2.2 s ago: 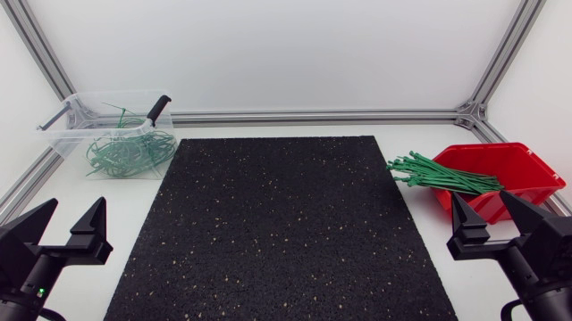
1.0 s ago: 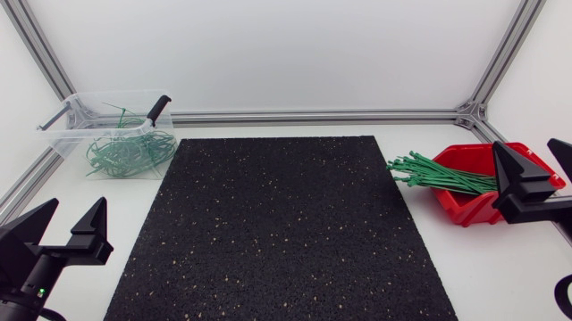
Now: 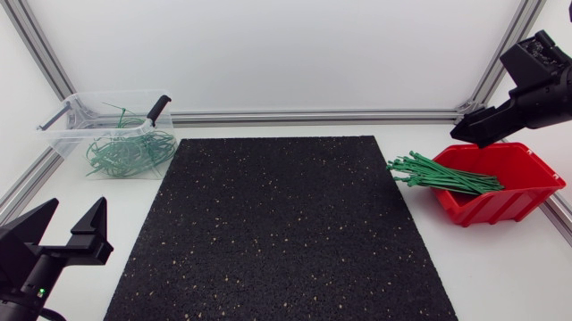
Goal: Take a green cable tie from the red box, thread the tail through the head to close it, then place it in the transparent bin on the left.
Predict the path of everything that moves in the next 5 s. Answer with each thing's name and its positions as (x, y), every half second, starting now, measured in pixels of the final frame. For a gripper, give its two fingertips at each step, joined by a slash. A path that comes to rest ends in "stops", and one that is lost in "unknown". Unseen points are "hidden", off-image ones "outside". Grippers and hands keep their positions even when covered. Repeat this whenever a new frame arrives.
green cable tie: (450, 186) (450, 186) (450, 186) (450, 186) (450, 186) (450, 186) (450, 186) (450, 187) (450, 189) (438, 188) (409, 181)
robot's right gripper: (446, 137)/(486, 119) (445, 157)/(464, 127) (463, 179)/(455, 140) (456, 181)/(435, 142) (431, 192)/(414, 163) (418, 195)/(408, 178) (413, 196)/(407, 185) (412, 194)/(408, 187) (412, 195)/(411, 193) (418, 175)/(417, 172) (447, 127)/(445, 124)

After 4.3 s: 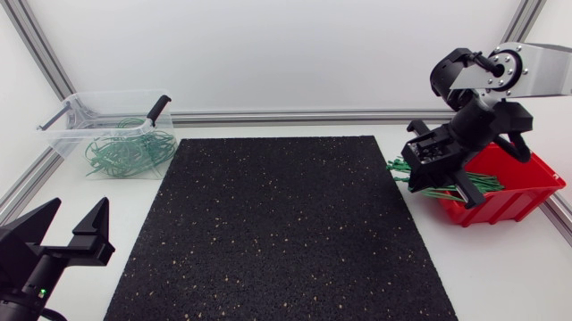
green cable tie: (450, 191) (421, 184) (392, 177) (363, 170) (332, 233) (306, 256) (301, 254) (289, 243) (275, 229) (266, 221) (258, 225)
robot's left gripper: (62, 200)/(113, 199) (63, 200)/(114, 200) (64, 199)/(114, 199) (64, 199)/(114, 199) (64, 199)/(115, 200) (84, 206)/(130, 209) (110, 191)/(151, 199) (137, 187)/(173, 192) (155, 187)/(192, 193) (162, 181)/(199, 186) (181, 175)/(213, 182)
robot's right gripper: (411, 194)/(409, 192) (436, 142)/(435, 139) (435, 116)/(433, 113) (341, 138)/(340, 134) (276, 212)/(275, 209) (259, 226)/(257, 224) (255, 214)/(254, 212) (229, 185)/(229, 183) (218, 166)/(219, 164) (220, 166)/(222, 164) (220, 159)/(222, 157)

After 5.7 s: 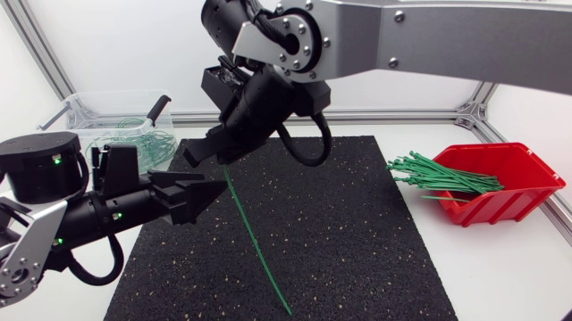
green cable tie: (250, 233) (248, 232) (247, 233) (246, 237) (241, 239) (232, 240) (223, 240) (230, 226) (241, 224) (252, 222) (263, 219)
robot's left gripper: (204, 178)/(229, 185) (211, 173)/(231, 177) (215, 174)/(229, 177) (218, 174)/(226, 175) (221, 174)/(223, 174) (224, 177)/(224, 177) (221, 182)/(221, 182) (228, 161)/(228, 161) (260, 153)/(260, 153) (266, 149)/(266, 149) (265, 146)/(265, 146)
robot's right gripper: (216, 162)/(218, 161) (216, 162)/(218, 161) (211, 165)/(213, 164) (210, 165)/(212, 164) (208, 163)/(210, 162) (210, 162)/(224, 155) (241, 167)/(256, 156) (249, 177)/(260, 163) (258, 183)/(264, 168) (254, 184)/(257, 173) (254, 166)/(255, 163)

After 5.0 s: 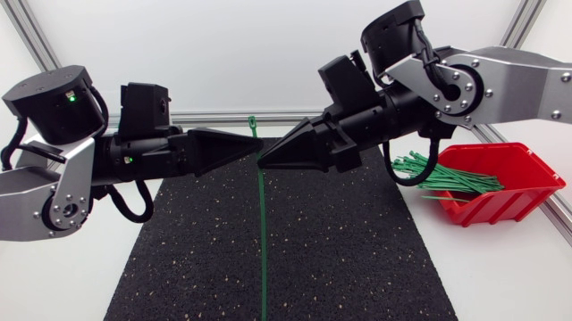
green cable tie: (263, 219) (261, 215) (260, 217) (260, 214) (261, 213) (260, 215) (262, 215) (256, 216) (246, 221) (238, 223) (235, 222)
robot's left gripper: (265, 146)/(265, 146) (264, 145)/(264, 145) (257, 140)/(258, 141) (257, 138)/(258, 138) (261, 140)/(262, 141) (264, 142)/(264, 143) (267, 141)/(267, 141) (258, 138)/(258, 138) (251, 144)/(251, 144) (249, 141)/(249, 141) (252, 149)/(252, 149)
robot's right gripper: (254, 166)/(255, 163) (253, 166)/(253, 166) (252, 165)/(252, 165) (256, 162)/(256, 162) (256, 161)/(256, 161) (255, 166)/(255, 166) (256, 165)/(256, 165) (265, 171)/(269, 168) (283, 186)/(297, 165) (294, 215)/(301, 174) (274, 208)/(268, 163)

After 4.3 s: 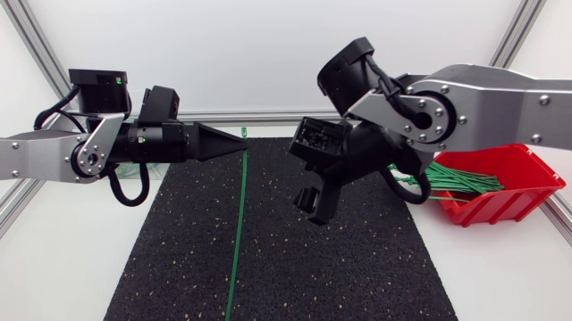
robot's left gripper: (250, 147)/(250, 147) (251, 148)/(251, 148) (253, 156)/(253, 156) (260, 157)/(260, 157) (261, 150)/(261, 150) (258, 153)/(258, 153) (258, 156)/(258, 156) (259, 160)/(259, 160) (260, 161)/(260, 161) (259, 165)/(259, 165) (258, 169)/(258, 169)
robot's right gripper: (292, 206)/(305, 169) (279, 210)/(277, 165) (260, 194)/(249, 151) (250, 211)/(235, 188) (231, 235)/(218, 223) (222, 268)/(210, 261) (220, 283)/(210, 277) (217, 280)/(208, 275) (213, 278)/(209, 276) (210, 277)/(209, 277) (200, 267)/(200, 266)

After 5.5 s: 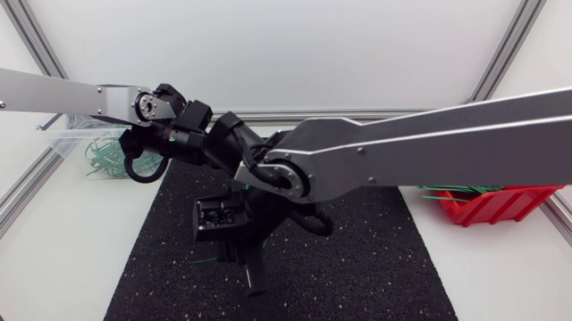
green cable tie: (245, 221) (264, 200) (276, 202) (276, 210) (278, 214) (285, 218) (290, 209) (293, 198) (296, 188) (299, 182) (301, 173)
robot's left gripper: (257, 168)/(257, 168) (268, 167)/(268, 167) (271, 177)/(271, 177) (272, 186)/(272, 186) (275, 188)/(275, 188) (282, 198)/(282, 198) (285, 182)/(285, 182) (280, 169)/(280, 169) (286, 162)/(286, 162) (288, 165)/(288, 165) (286, 157)/(286, 157)
robot's right gripper: (217, 262)/(217, 262) (240, 206)/(240, 206) (261, 201)/(261, 201) (259, 214)/(259, 214) (258, 230)/(258, 230) (271, 223)/(271, 223) (279, 217)/(279, 217) (283, 198)/(283, 198) (281, 192)/(281, 192) (287, 179)/(287, 179) (291, 166)/(291, 166)

